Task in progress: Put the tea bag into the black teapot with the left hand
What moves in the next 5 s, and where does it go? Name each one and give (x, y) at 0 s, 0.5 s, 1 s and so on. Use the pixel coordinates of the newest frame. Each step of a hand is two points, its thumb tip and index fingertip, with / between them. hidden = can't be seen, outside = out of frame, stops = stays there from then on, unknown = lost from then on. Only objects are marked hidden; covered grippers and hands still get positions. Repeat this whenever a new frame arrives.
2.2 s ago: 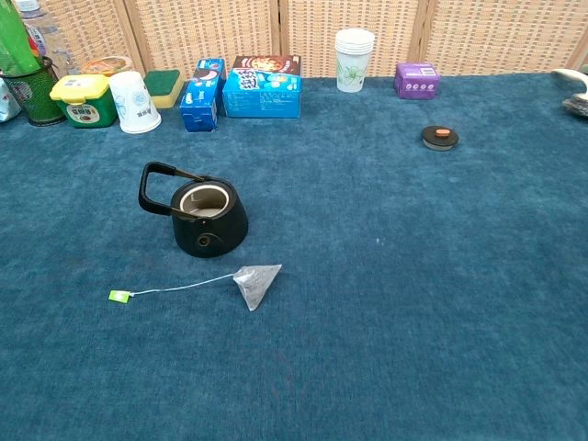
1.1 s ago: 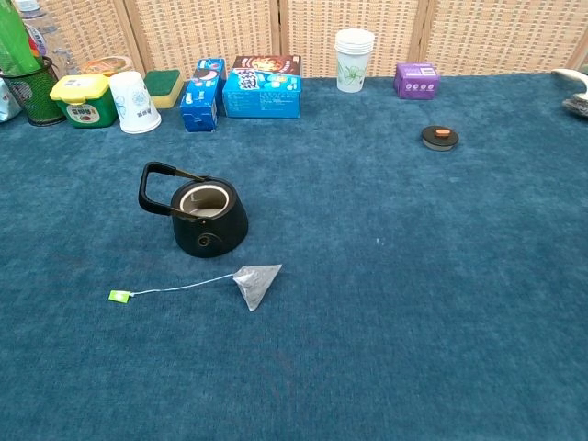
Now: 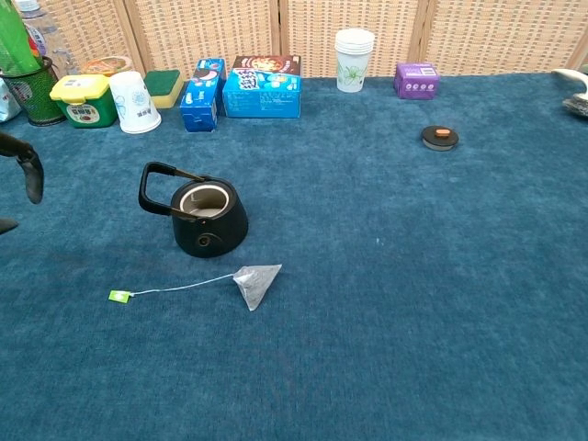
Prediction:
left robot hand: (17, 223)/(36, 201) (57, 257)/(75, 238) (96, 280)/(112, 266) (112, 292)/(126, 281) (113, 295)/(127, 285) (115, 298)/(127, 288) (116, 299)/(127, 291) (118, 299)/(126, 293) (119, 302)/(126, 295) (121, 300)/(125, 295) (118, 300)/(120, 296)

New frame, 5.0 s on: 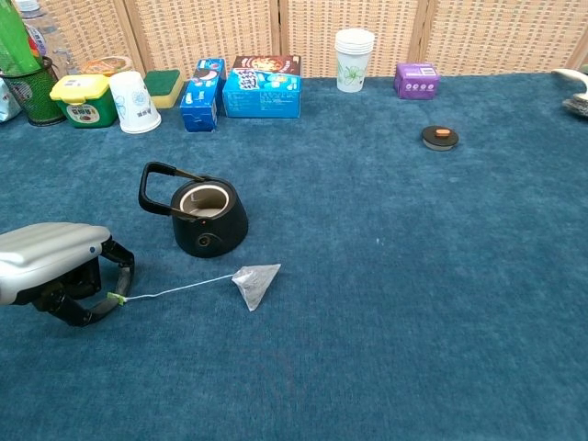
pyramid tea bag: (254, 284) (252, 283) (234, 280) (200, 259) (196, 221) (213, 189) (210, 193) stops
left robot hand: (118, 300)/(120, 296) (115, 271)/(118, 266) (137, 193)/(140, 188) (168, 118)/(172, 113) (172, 71)/(176, 66) (168, 77)/(171, 73) (149, 95)/(152, 90) (160, 98)/(163, 93) (219, 133)/(240, 120) (235, 163)/(288, 146) (198, 155)/(261, 160)

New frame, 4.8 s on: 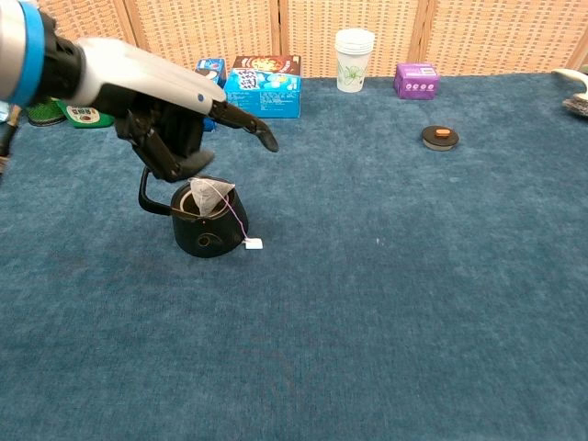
left robot hand: (213, 154)/(276, 151) (175, 156)/(240, 173) (131, 161)/(190, 177) (156, 168)/(208, 183) (157, 180)/(208, 191) (160, 164)/(212, 178) (162, 194)/(210, 207) (176, 186)/(223, 198) (142, 147)/(201, 153) (62, 109)/(114, 63) outside

